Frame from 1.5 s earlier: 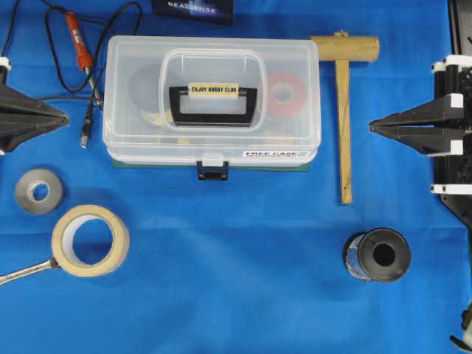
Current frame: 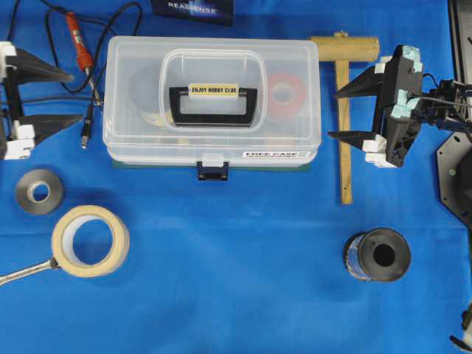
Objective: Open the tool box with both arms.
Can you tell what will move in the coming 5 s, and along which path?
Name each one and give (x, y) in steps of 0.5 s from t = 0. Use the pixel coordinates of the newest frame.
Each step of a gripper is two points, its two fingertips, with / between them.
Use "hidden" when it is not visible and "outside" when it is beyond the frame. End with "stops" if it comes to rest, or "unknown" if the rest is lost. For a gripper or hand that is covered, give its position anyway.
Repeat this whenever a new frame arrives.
clear plastic tool box: (212, 102) (212, 102) (212, 101) (212, 97) (212, 94) (212, 87) (215, 82) stops
robot's left gripper: (73, 74)/(84, 119) (99, 75)/(111, 119) (102, 77)/(114, 120) (101, 68)/(113, 112) (93, 51)/(107, 97) (84, 18)/(104, 62) outside/(115, 4) outside outside outside outside
robot's right gripper: (330, 136)/(340, 91) (318, 132)/(329, 86) (315, 131)/(326, 85) (317, 124)/(328, 77) (321, 109)/(334, 60) (323, 80)/(341, 31) (328, 37)/outside (327, 11)/outside outside outside outside

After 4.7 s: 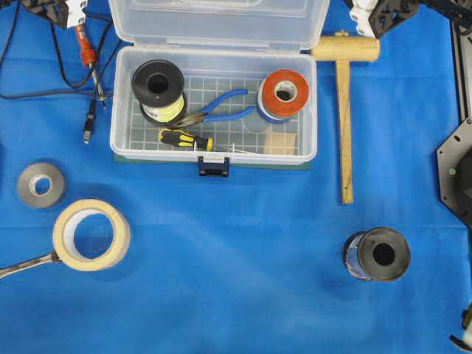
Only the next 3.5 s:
robot's left gripper: outside outside outside/(96, 34) (96, 82)/(102, 132) (70, 91)/(75, 141) (56, 116)/(54, 166) stops
robot's right gripper: outside outside (328, 55)/(352, 12) (316, 154)/(320, 102) (355, 159)/(358, 106) (374, 167)/(377, 118) stops

